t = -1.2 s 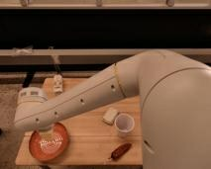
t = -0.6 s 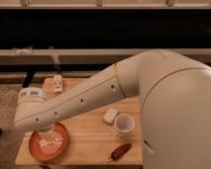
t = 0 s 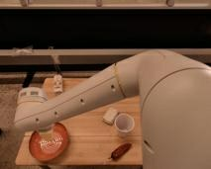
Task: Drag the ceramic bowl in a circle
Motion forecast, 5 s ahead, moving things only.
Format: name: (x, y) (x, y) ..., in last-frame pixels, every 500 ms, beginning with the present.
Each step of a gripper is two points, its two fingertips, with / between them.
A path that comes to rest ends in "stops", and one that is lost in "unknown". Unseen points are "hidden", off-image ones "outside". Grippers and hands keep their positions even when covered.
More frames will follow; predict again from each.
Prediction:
orange ceramic bowl: (49, 142) (49, 142) (49, 142) (49, 142) (49, 142) (49, 142) (49, 141) (51, 138) (57, 133) (64, 128) (68, 126)
robot's right gripper: (49, 142)/(49, 113) (49, 142)/(49, 113) (49, 142)/(49, 113) (47, 144)/(46, 117) (43, 156)/(41, 129) (43, 156)/(43, 131) (50, 152)/(50, 128) (56, 149)/(58, 126) (65, 143)/(68, 120) (71, 138)/(74, 116) (79, 135)/(81, 114)

